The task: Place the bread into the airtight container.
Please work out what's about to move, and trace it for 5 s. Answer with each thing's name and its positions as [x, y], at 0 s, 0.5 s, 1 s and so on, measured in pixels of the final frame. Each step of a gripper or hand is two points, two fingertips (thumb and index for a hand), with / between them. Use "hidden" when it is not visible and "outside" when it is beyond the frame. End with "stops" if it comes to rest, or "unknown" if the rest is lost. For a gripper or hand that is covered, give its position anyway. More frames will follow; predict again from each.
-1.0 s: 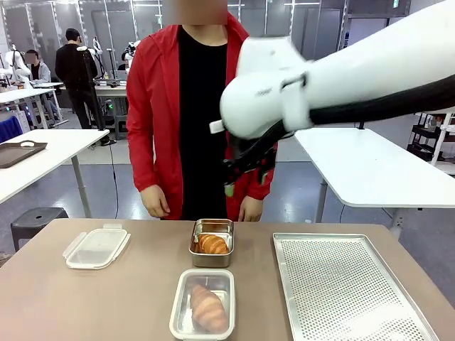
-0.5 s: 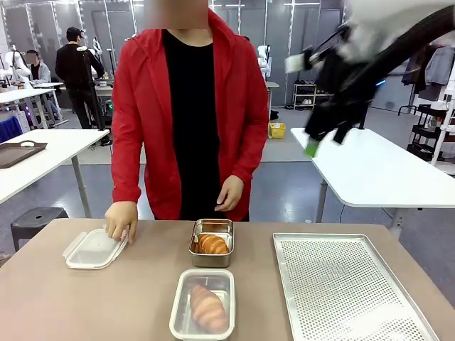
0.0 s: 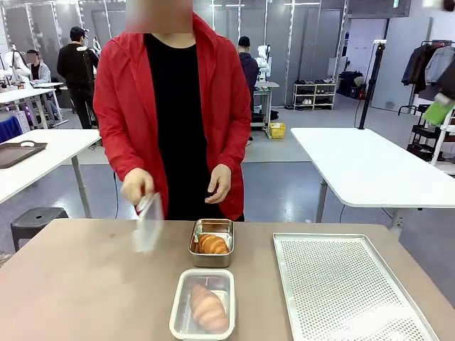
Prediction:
translucent plastic snap-on lid: [148, 222] [213, 227] [213, 234] stops
human hand on the left: [149, 197]/[136, 204] [188, 218]/[181, 224] [194, 226]/[184, 231] [194, 230]/[187, 235] [206, 240]/[204, 251] [213, 244]/[212, 259] [192, 218]/[193, 226] [158, 216]/[154, 220] [188, 217]/[183, 222] [194, 217]/[190, 221] [193, 216]/[190, 221]
human hand on the right: [210, 190]/[207, 201] [233, 222]/[243, 235] [230, 226]/[240, 240] [229, 228]/[236, 241] [217, 222]/[221, 233] [209, 220]/[212, 229] [253, 199]/[257, 207] [262, 194]/[261, 201] [258, 215]/[262, 219] [272, 220]/[277, 224] [274, 220]/[279, 223]
robot's right gripper: outside/[422, 123] outside/[438, 115] stops

